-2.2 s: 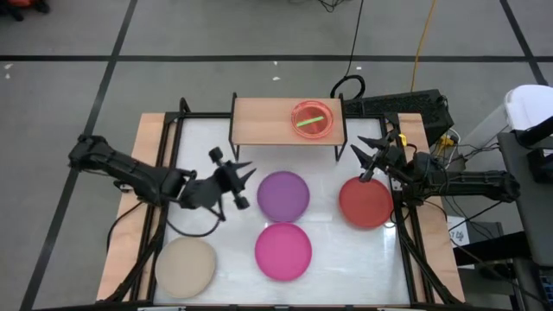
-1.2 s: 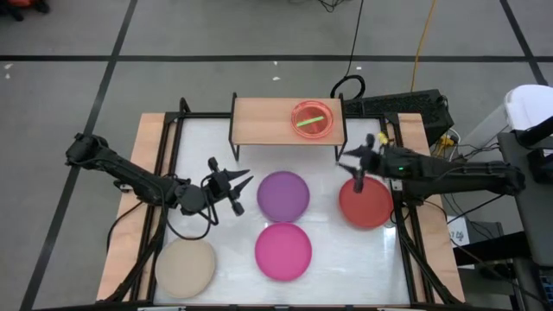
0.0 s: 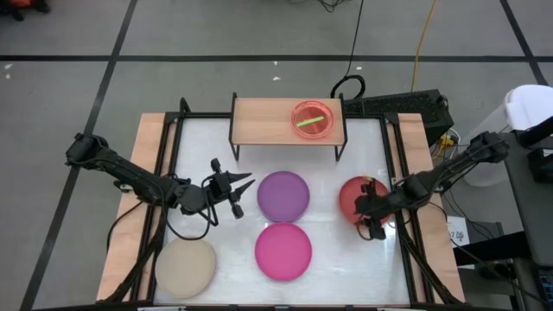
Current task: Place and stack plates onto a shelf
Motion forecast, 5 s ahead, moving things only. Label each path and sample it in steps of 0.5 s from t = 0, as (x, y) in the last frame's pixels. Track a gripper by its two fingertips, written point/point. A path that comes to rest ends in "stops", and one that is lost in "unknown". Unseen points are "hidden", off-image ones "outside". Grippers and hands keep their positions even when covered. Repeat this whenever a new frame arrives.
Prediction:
red plate: (365, 202) (366, 201) (363, 198) (358, 195) (343, 180) (313, 148) (287, 127) (264, 111) stops
robot's left gripper: (252, 174)/(255, 180) (252, 174)/(255, 180) (252, 174)/(255, 180) (252, 174)/(255, 180) (252, 174)/(255, 179) (251, 170)/(254, 176) (234, 152)/(238, 158) (229, 143)/(233, 148) (230, 143)/(234, 148) (230, 144)/(234, 149) (244, 169)/(246, 175)
robot's right gripper: (355, 224)/(354, 215) (355, 225)/(354, 216) (353, 225)/(353, 217) (354, 222)/(355, 215) (344, 221)/(344, 221) (314, 187)/(314, 187) (279, 150)/(279, 150) (263, 136)/(263, 136) (263, 136)/(263, 135) (262, 139)/(263, 134) (286, 142)/(286, 133)

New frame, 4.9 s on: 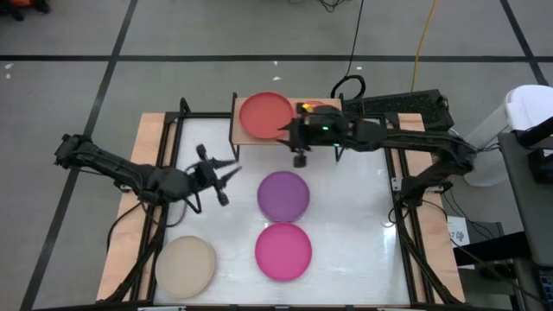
purple plate: (283, 196) (283, 196) (283, 193) (283, 189) (283, 185) (279, 161) (274, 133) (270, 115) stops
robot's left gripper: (239, 160)/(242, 166) (257, 194)/(258, 200) (263, 211)/(262, 216) (265, 209)/(263, 214) (272, 207)/(271, 208) (276, 173)/(276, 173) (267, 131)/(267, 132) (267, 127)/(267, 132) (255, 132)/(256, 140) (231, 166)/(232, 174) (244, 179)/(245, 187)
robot's right gripper: (276, 138)/(276, 130) (314, 170)/(314, 161) (325, 184)/(325, 176) (324, 186)/(324, 177) (324, 186)/(324, 178) (326, 185)/(326, 177) (330, 185)/(329, 177) (330, 185)/(330, 177) (330, 186)/(329, 177) (325, 194)/(324, 186) (319, 231)/(315, 225)

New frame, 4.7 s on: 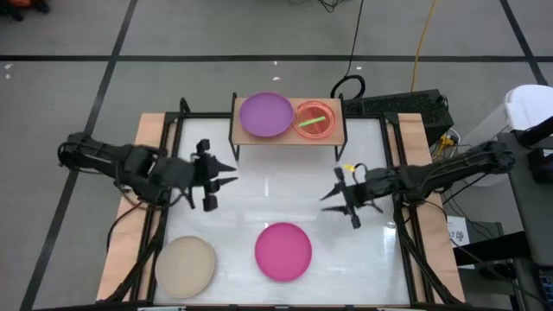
pink plate: (283, 251) (283, 251) (282, 251) (281, 232) (281, 187) (271, 108) (269, 99) (268, 103) (267, 107) stops
robot's left gripper: (237, 168)/(238, 176) (244, 181)/(245, 188) (241, 180)/(242, 188) (241, 181)/(242, 188) (241, 180)/(241, 188) (241, 176)/(242, 184) (241, 177)/(242, 184) (241, 178)/(242, 185) (237, 191)/(239, 197) (207, 222)/(207, 228) (201, 234)/(200, 240)
robot's right gripper: (321, 208)/(319, 200) (317, 240)/(313, 234) (308, 248)/(304, 244) (301, 247)/(300, 246) (293, 211)/(293, 211) (278, 139)/(278, 139) (273, 128)/(273, 128) (272, 129)/(272, 121) (297, 152)/(296, 141) (314, 180)/(311, 169) (317, 184)/(314, 174)

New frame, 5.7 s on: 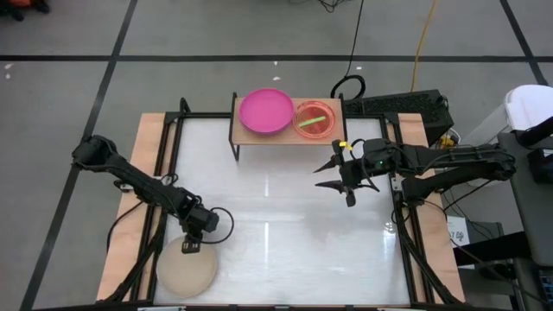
beige plate: (187, 267) (219, 263) (264, 164) (268, 101) (270, 100) (267, 103) (266, 106) stops
robot's left gripper: (199, 238)/(199, 242) (216, 234)/(216, 234) (245, 144)/(245, 145) (244, 95)/(244, 95) (243, 94)/(245, 94) (240, 89)/(245, 92) (222, 93)/(225, 98) (199, 125)/(199, 126) (182, 138)/(182, 139) (188, 152)/(188, 153) (204, 157)/(204, 157)
robot's right gripper: (316, 183)/(313, 173) (316, 182)/(313, 171) (325, 172)/(324, 161) (332, 170)/(331, 158) (332, 171)/(331, 159) (332, 171)/(331, 160) (348, 167)/(347, 155) (383, 164)/(383, 152) (396, 162)/(396, 150) (371, 169)/(371, 159) (356, 168)/(358, 159)

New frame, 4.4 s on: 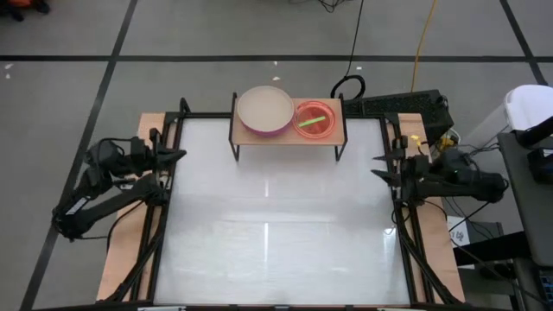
robot's left gripper: (187, 151)/(187, 151) (201, 157)/(201, 157) (212, 160)/(212, 161) stops
robot's right gripper: (373, 170)/(373, 159) (359, 171)/(360, 161) (355, 168)/(356, 161) (352, 169)/(352, 169) (348, 173)/(348, 172) stops

